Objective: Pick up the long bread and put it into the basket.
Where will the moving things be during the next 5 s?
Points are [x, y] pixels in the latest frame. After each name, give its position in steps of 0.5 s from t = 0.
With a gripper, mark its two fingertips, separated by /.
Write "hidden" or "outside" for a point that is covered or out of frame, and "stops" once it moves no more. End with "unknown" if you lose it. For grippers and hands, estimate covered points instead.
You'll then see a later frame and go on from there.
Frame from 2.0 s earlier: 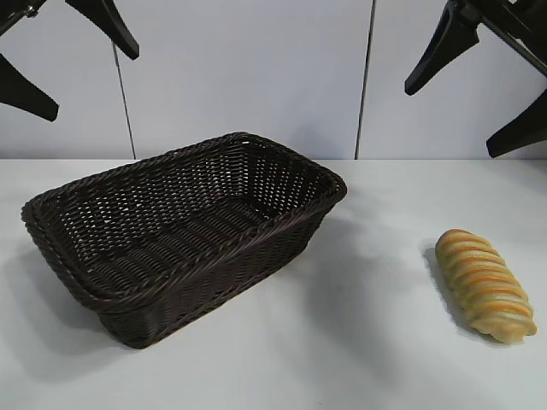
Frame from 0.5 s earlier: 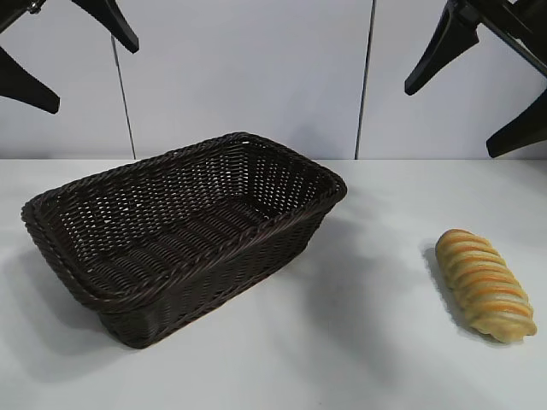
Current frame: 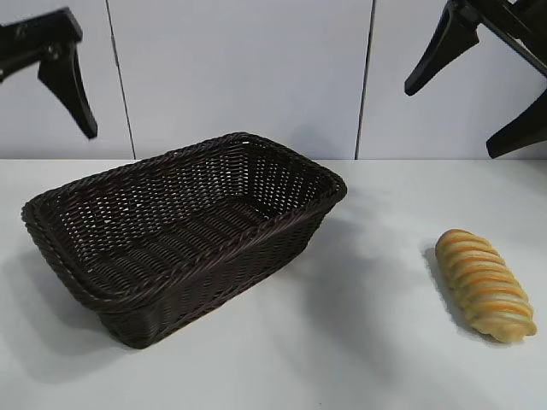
dark wicker basket: [184, 235] [184, 235] [200, 240] [216, 245] [229, 242] [240, 237] [251, 231] [255, 238] stops
left gripper: [0, 158]/[92, 136] [11, 280]/[115, 234] [40, 275]/[107, 247] [69, 271]/[99, 260] [89, 257]/[111, 251] [107, 242]/[128, 236] [125, 226]/[144, 220] [89, 194]/[158, 176] [20, 91]/[42, 75] outside outside

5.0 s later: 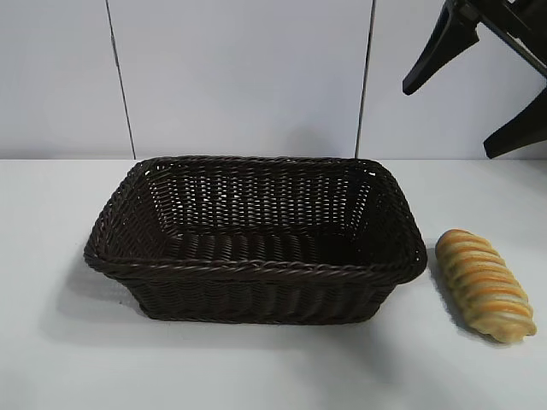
long ridged bread: [485, 285] [485, 285] [485, 285] [485, 285] [485, 285] [485, 285] [485, 285] [486, 285] [494, 275] [502, 157] [405, 130]
right gripper: [406, 91]/[488, 153] [406, 91]/[487, 152] [406, 91]/[487, 152] [432, 117]/[514, 162] [458, 142]/[541, 173] [481, 180]/[545, 194] [465, 230]/[543, 237] [460, 263]/[530, 271] [487, 256]/[510, 253] [494, 136]/[519, 134] [392, 111]/[415, 105]

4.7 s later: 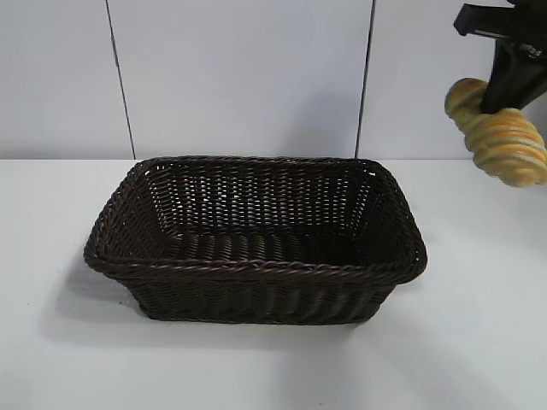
long ridged bread: [497, 133] [356, 131] [315, 177] [273, 222] [242, 257] stops
right gripper: [488, 112]/[514, 109] [343, 112]/[364, 105] [304, 165]/[323, 157] [266, 218]/[282, 209] [232, 224]/[263, 208] [275, 112]/[349, 90] [425, 72]/[478, 63] [534, 75]/[545, 68] outside outside outside

